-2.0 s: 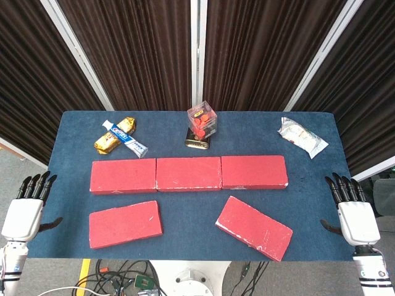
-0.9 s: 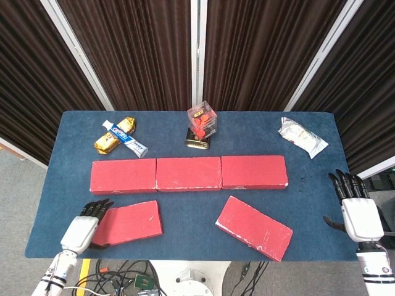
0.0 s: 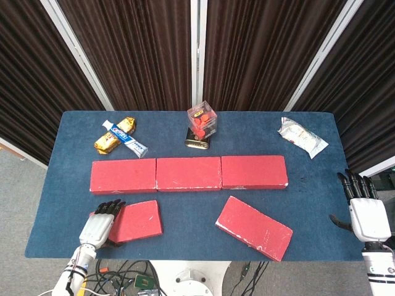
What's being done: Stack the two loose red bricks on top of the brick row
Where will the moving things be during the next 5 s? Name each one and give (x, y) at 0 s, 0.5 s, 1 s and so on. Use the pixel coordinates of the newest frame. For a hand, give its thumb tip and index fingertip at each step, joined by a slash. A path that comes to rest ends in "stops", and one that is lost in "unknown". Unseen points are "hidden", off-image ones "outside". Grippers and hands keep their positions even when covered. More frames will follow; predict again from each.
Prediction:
red brick: (125, 224) (125, 224) (126, 224) (130, 202) (143, 180) (141, 170) (147, 171) (149, 170) (151, 171) stops
left robot hand: (122, 244)/(126, 202) (122, 244)/(125, 202) (122, 244)/(125, 202) (122, 222)/(130, 179) (131, 198)/(146, 158) (135, 187)/(143, 148) (141, 189)/(149, 150) (144, 187)/(151, 149) (146, 189)/(151, 150) (148, 189)/(153, 151) (149, 189)/(155, 151)

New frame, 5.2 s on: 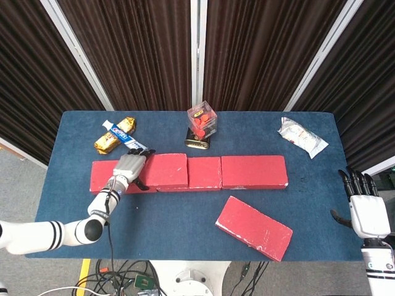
left robot hand: (149, 188)/(156, 151) (148, 189)/(155, 151) (148, 188)/(155, 151) (148, 187)/(156, 150) (148, 188)/(156, 151) (147, 189)/(156, 152) (149, 188)/(158, 150) (140, 187)/(147, 146) (111, 193)/(114, 149) (89, 207)/(91, 163) (83, 211)/(85, 167)
right robot hand: (331, 210)/(339, 170) (331, 210)/(338, 170) (331, 210)/(339, 170) (331, 210)/(339, 170) (331, 211)/(338, 171) (332, 212)/(339, 171) (333, 211)/(340, 171) (330, 212)/(336, 172) (311, 221)/(316, 180) (277, 240)/(278, 196) (262, 250)/(258, 206)

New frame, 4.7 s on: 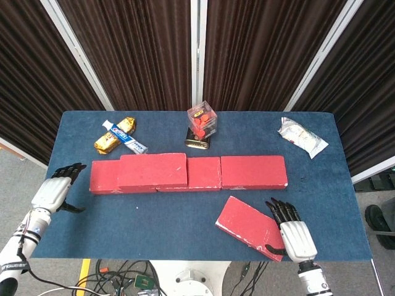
red brick: (254, 228) (254, 228) (254, 228) (257, 226) (256, 224) (256, 224) (256, 224) (256, 223) (256, 221) (258, 207) (255, 180)
left robot hand: (85, 209)/(86, 165) (82, 212)/(84, 168) (83, 212)/(85, 170) (85, 214)/(87, 172) (86, 213)/(88, 171) (85, 213)/(87, 171) (84, 211)/(86, 169) (84, 211)/(86, 169) (84, 211)/(86, 169) (83, 212)/(83, 169) (79, 212)/(78, 168)
right robot hand: (266, 245)/(265, 202) (259, 253)/(254, 210) (262, 254)/(257, 212) (273, 247)/(272, 205) (270, 247)/(263, 204) (263, 247)/(253, 205) (256, 246)/(246, 203) (252, 243)/(242, 201) (252, 240)/(242, 198) (255, 228)/(243, 184) (251, 201)/(237, 158)

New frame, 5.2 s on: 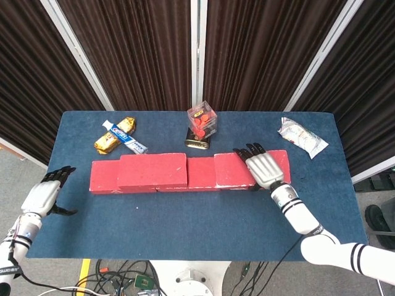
red brick: (252, 169) (237, 168) (231, 168) (226, 168) (223, 168) stops
right robot hand: (248, 189)/(233, 149) (235, 187)/(220, 149) (228, 188)/(214, 149) (224, 188)/(210, 149) (221, 187)/(208, 149) (220, 187)/(206, 149) (218, 187)/(206, 150) (218, 187)/(206, 150) (218, 188)/(206, 150) (218, 189)/(205, 151) (226, 189)/(212, 149)

